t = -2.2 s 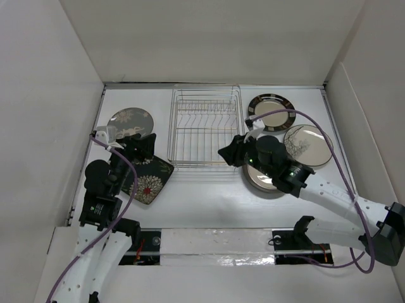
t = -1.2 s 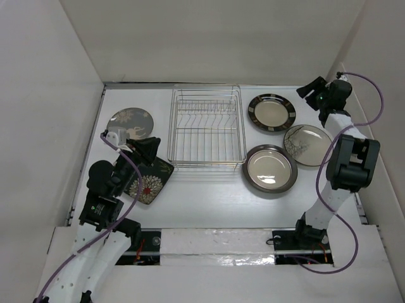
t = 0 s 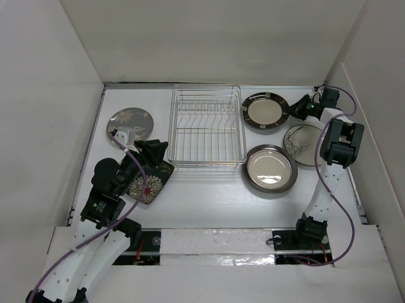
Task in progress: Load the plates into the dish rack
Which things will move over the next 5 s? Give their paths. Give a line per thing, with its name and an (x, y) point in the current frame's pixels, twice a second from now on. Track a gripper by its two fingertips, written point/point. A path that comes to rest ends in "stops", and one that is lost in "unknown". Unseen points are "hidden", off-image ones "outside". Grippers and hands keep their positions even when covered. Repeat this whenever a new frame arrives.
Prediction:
cream plate with dark striped rim: (265, 111) (281, 96) (249, 69) (240, 88) (236, 103) stops
cream plate with tree pattern: (308, 145) (308, 145) (308, 145) (308, 145) (308, 145) (309, 145) (309, 145) (308, 144) (306, 140) (304, 115) (300, 60)
robot's right gripper: (284, 112)/(284, 112) (306, 93)/(306, 93) (268, 63)/(268, 63) (250, 86)/(250, 86) (246, 91)/(246, 91) (249, 79)/(267, 81) (332, 153)/(335, 160) (318, 156)/(320, 166) (313, 154)/(313, 156) (317, 143)/(317, 143) (312, 78)/(312, 78)

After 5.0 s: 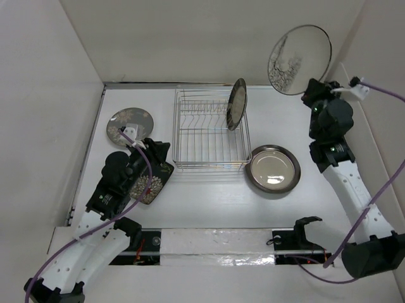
cream plate with tree pattern: (300, 60) (243, 58) (231, 88) (232, 100) (231, 103) stops
cream plate with metallic brown rim: (273, 169) (273, 169) (273, 169) (273, 169) (273, 169) (273, 169) (273, 169) (273, 169) (276, 166) (285, 155) (291, 145)
robot's left gripper: (162, 141)/(169, 142) (162, 141)/(169, 142) (162, 142)/(169, 143) (163, 142)/(170, 143) (169, 149)/(175, 149) (171, 150)/(177, 150) (170, 148)/(177, 149) stops
robot's right gripper: (312, 78)/(312, 78) (250, 61)/(250, 61) (244, 81)/(244, 81) (242, 97)/(242, 97) (232, 105)/(239, 105) (243, 101)/(262, 103) (291, 161)/(299, 169) (289, 172)/(298, 182) (286, 156)/(291, 160) (292, 148)/(295, 151) (289, 131)/(292, 135)

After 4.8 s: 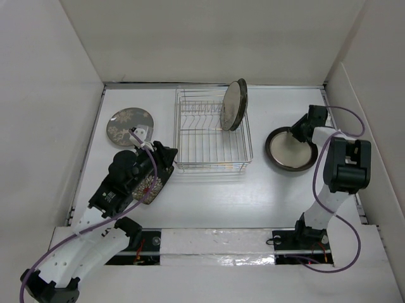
cream plate with metallic brown rim: (291, 149) (290, 143) (289, 140) (287, 138) (255, 101) (215, 58) (222, 83) (222, 98) (229, 93) (225, 99) (222, 104)
robot's left gripper: (169, 147)/(176, 149) (169, 147)/(176, 149) (169, 147)/(176, 149) (170, 147)/(177, 149) (170, 147)/(177, 149) (162, 145)/(169, 145) (161, 144)/(167, 144) (160, 144)/(167, 143) (160, 144)/(167, 143) (160, 144)/(167, 143) (160, 145)/(171, 144)
robot's right gripper: (290, 131)/(294, 135) (299, 129)/(305, 138) (301, 150)/(307, 162) (298, 151)/(298, 151) (297, 82)/(298, 82) (232, 61)/(232, 61) (230, 79)/(230, 79) (228, 95)/(228, 95) (241, 84)/(241, 84) (232, 99)/(233, 99) (228, 106)/(231, 107)

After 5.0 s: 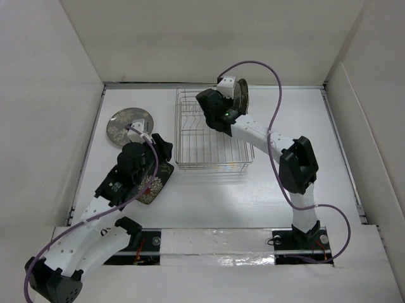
gray reindeer plate: (130, 127) (130, 127) (130, 127) (130, 127) (130, 127) (132, 124) (129, 121) (117, 98) (154, 96) (171, 128) (175, 126)
robot's left gripper: (160, 145)/(171, 144) (159, 140)/(171, 137) (142, 124)/(146, 121) (115, 142)/(122, 128) (116, 148)/(122, 136) (122, 140)/(123, 137) (113, 126)/(114, 125) (100, 107)/(102, 106) (125, 102)/(126, 101) (145, 119)/(146, 119) (146, 127)/(154, 124)
robot's right gripper: (229, 106)/(231, 106) (223, 110)/(236, 112) (223, 93)/(230, 93) (236, 125)/(237, 125) (249, 124)/(252, 124) (246, 128)/(249, 127) (242, 129)/(248, 129) (219, 129)/(232, 124) (192, 116)/(204, 112) (184, 121)/(191, 119) (188, 118)/(188, 118)

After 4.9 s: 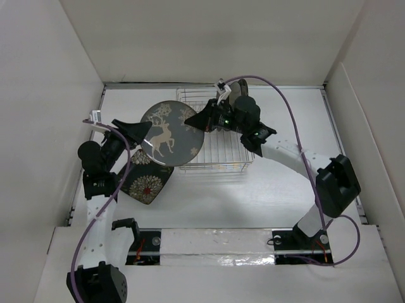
gray reindeer plate: (172, 133) (187, 99) (211, 96) (210, 100) (210, 101) (214, 100) (210, 105) stops
black square floral plate: (144, 176) (144, 176) (144, 176) (144, 176) (144, 176) (144, 176) (144, 176) (144, 176) (144, 176) (144, 176) (143, 167)
robot's left gripper: (144, 125)/(151, 121) (159, 133)/(171, 134) (158, 139)/(175, 141) (148, 140)/(166, 140) (146, 140)/(163, 139) (145, 140)/(163, 138) (146, 140)/(163, 138) (148, 140)/(162, 137) (140, 156)/(151, 148) (143, 174)/(153, 165) (140, 154)/(150, 145)
robot's right gripper: (186, 119)/(186, 119) (203, 83)/(203, 83) (223, 82)/(224, 82) (216, 85)/(216, 85) (214, 86)/(214, 86) (222, 82)/(222, 82) (214, 95)/(214, 95) (198, 101)/(217, 99) (204, 101)/(226, 97) (220, 116)/(240, 111) (221, 119)/(241, 113)

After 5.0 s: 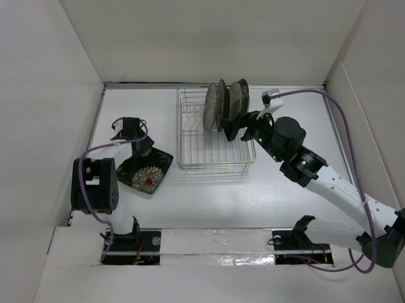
black square floral plate: (143, 167) (144, 151) (144, 151) (144, 151) (145, 150) (145, 149) (137, 150) (131, 136) (153, 124) (175, 123) (178, 124)
robot's left gripper: (140, 154)/(150, 145) (128, 129)/(137, 120) (129, 135)/(131, 133) (139, 181)/(147, 163) (136, 176)/(141, 161) (139, 163)/(139, 161) (124, 164)/(125, 162) (109, 148)/(111, 146) (132, 128)/(134, 127) (149, 122)/(151, 121) (153, 121)/(155, 121)
robot's right gripper: (221, 119)/(241, 113) (221, 120)/(241, 114) (232, 118)/(233, 118) (234, 118)/(245, 115) (235, 118)/(246, 115) (234, 118)/(244, 115) (233, 119)/(245, 115) (221, 125)/(235, 118) (185, 124)/(196, 113) (185, 118)/(197, 110) (191, 120)/(195, 116)

